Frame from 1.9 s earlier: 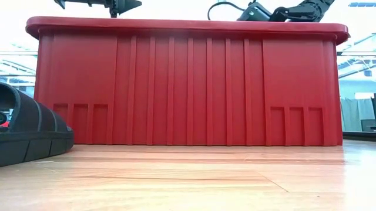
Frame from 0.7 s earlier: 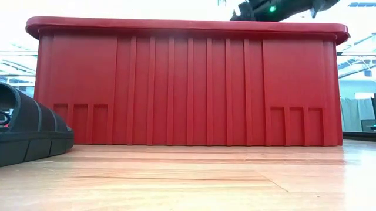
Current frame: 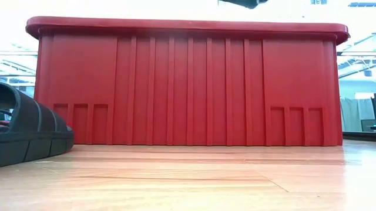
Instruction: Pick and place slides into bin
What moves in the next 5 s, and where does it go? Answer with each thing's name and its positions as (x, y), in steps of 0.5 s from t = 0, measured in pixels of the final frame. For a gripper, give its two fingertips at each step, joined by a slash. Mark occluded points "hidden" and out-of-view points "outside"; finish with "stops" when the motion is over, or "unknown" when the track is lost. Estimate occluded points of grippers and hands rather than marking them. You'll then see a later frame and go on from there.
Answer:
black slide sandal: (23, 129) (23, 129) (23, 129) (23, 129) (23, 129) (23, 129) (23, 129) (26, 129) (27, 122) (31, 100) (68, 34)
left gripper: outside outside outside outside outside (23, 62)/(0, 64) (16, 78)/(0, 84) (28, 102)/(4, 115) (31, 108)/(15, 113) (39, 70)/(26, 72) outside

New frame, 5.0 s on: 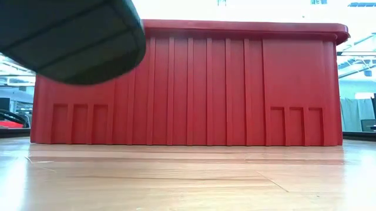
black slide sandal: (68, 34) hidden hidden (140, 4) (136, 11) hidden hidden hidden hidden hidden hidden
left gripper: outside outside outside outside outside (156, 50)/(147, 50) (158, 63)/(148, 63) (159, 79)/(150, 79) (159, 88)/(150, 88) stops
right gripper: outside outside outside outside outside (237, 11)/(243, 15) (235, 14)/(241, 17) (234, 18)/(238, 19) (233, 19)/(236, 21) (232, 21)/(236, 23) (232, 22)/(236, 24)

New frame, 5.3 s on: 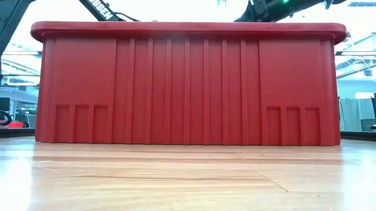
left gripper: (159, 89)/(150, 89) (162, 88)/(148, 88) (168, 84)/(148, 84) (169, 83)/(148, 83) (171, 80)/(150, 80) (176, 71)/(156, 71) (176, 53)/(156, 53) (171, 24)/(161, 23) outside outside outside
right gripper: (232, 22)/(236, 24) (232, 22)/(236, 24) (232, 22)/(236, 24) (229, 22)/(233, 24) (227, 22)/(231, 24) (227, 20)/(231, 23) (228, 5)/(229, 16) (260, 12)/(264, 12) outside outside outside

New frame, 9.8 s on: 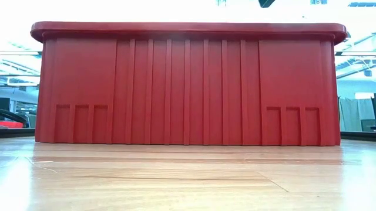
black slide sandal: hidden hidden hidden hidden hidden hidden hidden hidden hidden (82, 5) (114, 9)

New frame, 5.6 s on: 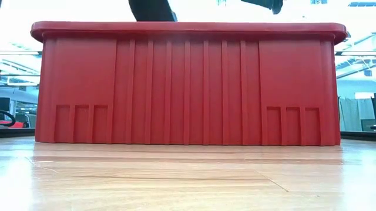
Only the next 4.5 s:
left gripper: (175, 20)/(164, 20) (170, 45)/(161, 45) (172, 60)/(163, 60) (175, 67)/(166, 67) (176, 66)/(163, 66) (178, 65)/(158, 65) (177, 56)/(156, 56) (176, 49)/(154, 49) (172, 47)/(151, 47) (167, 44)/(147, 44)
right gripper: (241, 1)/(244, 1) (241, 12)/(243, 16) (240, 18)/(244, 22) (240, 21)/(244, 24) (241, 21)/(244, 24) (242, 21)/(245, 24) (242, 21)/(246, 24) (243, 21)/(246, 24) (243, 23)/(247, 26) (244, 27)/(247, 29)

